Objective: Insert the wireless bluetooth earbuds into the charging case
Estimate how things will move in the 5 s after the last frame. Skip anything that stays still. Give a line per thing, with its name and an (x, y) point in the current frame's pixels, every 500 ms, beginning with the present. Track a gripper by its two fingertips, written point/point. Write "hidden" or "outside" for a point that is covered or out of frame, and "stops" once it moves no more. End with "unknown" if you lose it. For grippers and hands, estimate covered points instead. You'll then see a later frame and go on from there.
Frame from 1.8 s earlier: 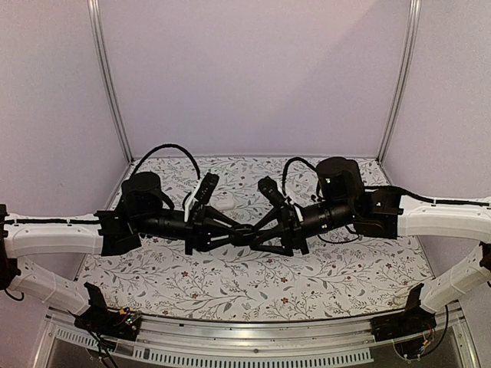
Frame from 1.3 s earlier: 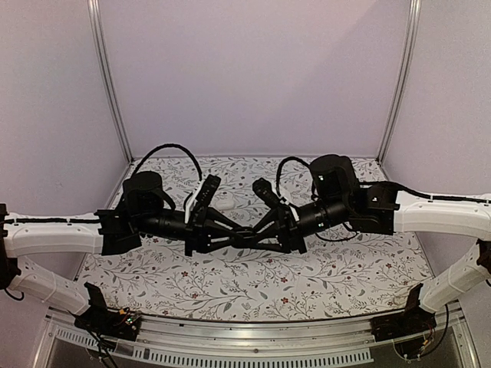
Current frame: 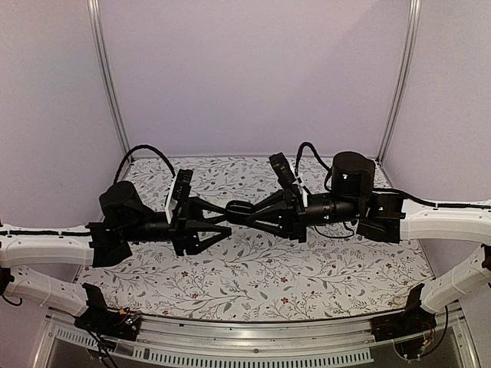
black charging case: (240, 212) (237, 212) (239, 214) (240, 215) (240, 214) (239, 220) (238, 232) (237, 239) (237, 240) stops
robot's left gripper: (231, 214)/(230, 231) (234, 213)/(233, 226) (234, 210)/(234, 220) (237, 212)/(236, 221) (239, 215)/(238, 221) (239, 217)/(238, 224) (235, 235)/(234, 242) (236, 241)/(235, 247) (234, 242)/(233, 249) (232, 246)/(230, 254) (230, 245)/(229, 253)
robot's right gripper: (246, 221)/(246, 216) (243, 221)/(243, 216) (244, 226)/(244, 221) (245, 224)/(245, 219) (245, 223)/(245, 219) (247, 230)/(247, 214) (251, 228)/(253, 207) (239, 244)/(241, 223) (245, 231)/(249, 213) (253, 217)/(259, 202) (307, 185)/(318, 184)

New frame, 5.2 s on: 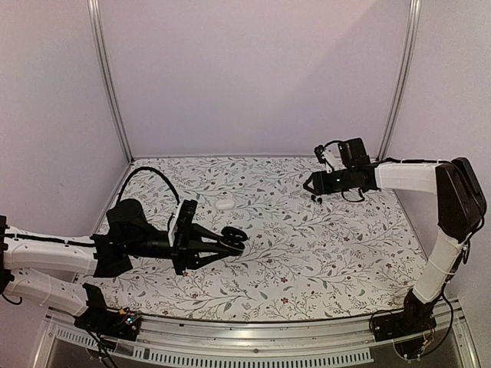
black charging case: (233, 240) (232, 239) (232, 239) (232, 239) (232, 239) (230, 240) (225, 243) (221, 243) (218, 244) stops
robot's left gripper: (229, 244)/(228, 252) (229, 243)/(228, 251) (229, 243)/(228, 251) (229, 243)/(228, 251) (229, 243)/(228, 251) (227, 242)/(226, 251) (223, 247)/(222, 255) (218, 246)/(217, 255) (215, 248)/(214, 256) stops
robot's right gripper: (305, 186)/(317, 184) (304, 186)/(315, 183) (306, 194)/(316, 190) (307, 196)/(315, 193) (309, 197)/(312, 195) (303, 213)/(306, 212) (283, 256)/(286, 254) (282, 281)/(289, 276) (288, 281)/(295, 275) (288, 283)/(293, 277) (289, 282)/(291, 279)

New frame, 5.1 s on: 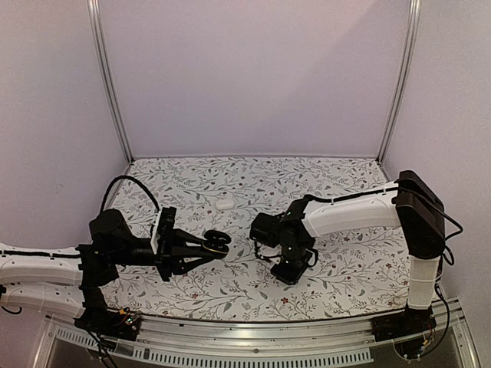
black charging case: (216, 244) (214, 236) (211, 223) (206, 215) (201, 215) (200, 215) (198, 213) (197, 211) (195, 210) (193, 208) (192, 207)
robot's left gripper: (213, 247)/(213, 255) (211, 242)/(212, 250) (209, 226)/(211, 234) (206, 219)/(208, 228) (201, 219)/(203, 230) (201, 219)/(203, 230) (200, 217)/(202, 227) (198, 215)/(200, 225) (195, 214)/(198, 223) (192, 212)/(196, 221) (191, 211)/(195, 220)
robot's right gripper: (288, 282)/(291, 279) (268, 249)/(270, 247) (247, 195)/(250, 193) (226, 200)/(227, 197) (206, 222)/(207, 218) (192, 217)/(194, 213) (187, 211)/(190, 208) (187, 208)/(191, 206) stops

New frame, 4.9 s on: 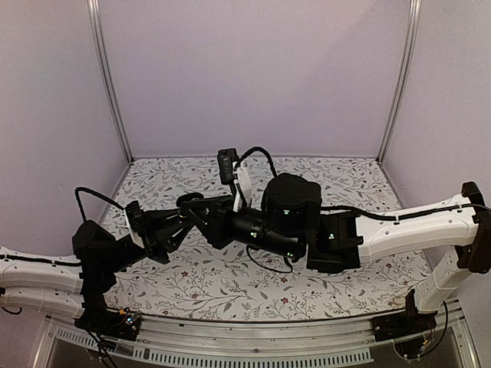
robot's right gripper: (186, 205)/(190, 203) (187, 204)/(191, 203) (189, 206)/(193, 205) (189, 204)/(195, 204) (193, 198)/(199, 198) (188, 195)/(192, 195) (188, 196)/(193, 195) (189, 198)/(194, 197) (193, 200)/(196, 198) (199, 198)/(202, 196) (201, 194)/(204, 191)

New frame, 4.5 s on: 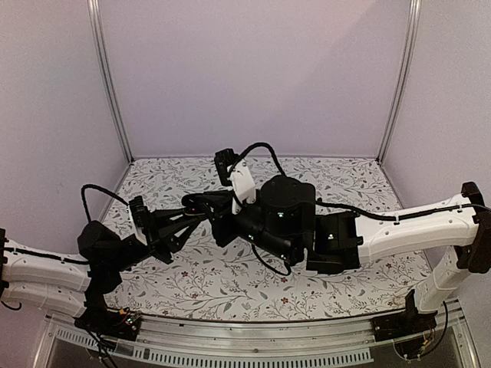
black charging case: (196, 206) (201, 207) (206, 207) (211, 204) (213, 204) (216, 205) (216, 205) stops
robot's left gripper: (195, 210)/(198, 219) (200, 208)/(203, 216) (203, 211)/(205, 219) (209, 206)/(211, 214) (213, 206)/(215, 213) (215, 206)/(217, 212) (216, 206)/(217, 213) (216, 207)/(217, 213) (216, 207)/(217, 214) stops
robot's right gripper: (199, 198)/(203, 196) (201, 194)/(205, 191) (205, 189)/(209, 186) (209, 192)/(213, 189) (212, 194)/(216, 191) (213, 193)/(216, 189) (211, 195)/(215, 191) (210, 197)/(214, 194) (210, 200)/(214, 197) (210, 203)/(214, 200) (205, 209)/(210, 203)

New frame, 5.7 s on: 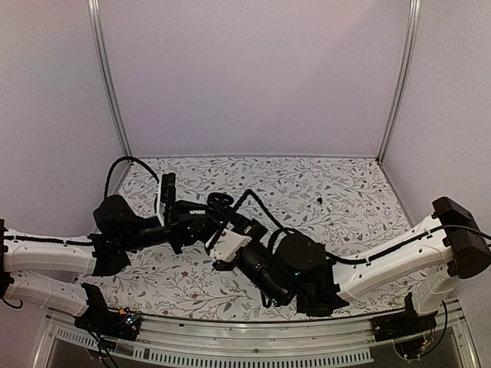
black charging case: (219, 205) (216, 203) (207, 205) stops
robot's left gripper: (217, 209)/(218, 216) (214, 206)/(215, 212) (206, 208)/(207, 216) stops
robot's right gripper: (199, 221)/(213, 205) (203, 212)/(236, 179) (211, 200)/(244, 173) (194, 200)/(227, 173) (189, 208)/(222, 181) (195, 209)/(227, 185) (197, 209)/(228, 185) (193, 205)/(225, 180) (196, 201)/(228, 179) (202, 201)/(234, 181) (207, 200)/(238, 179)

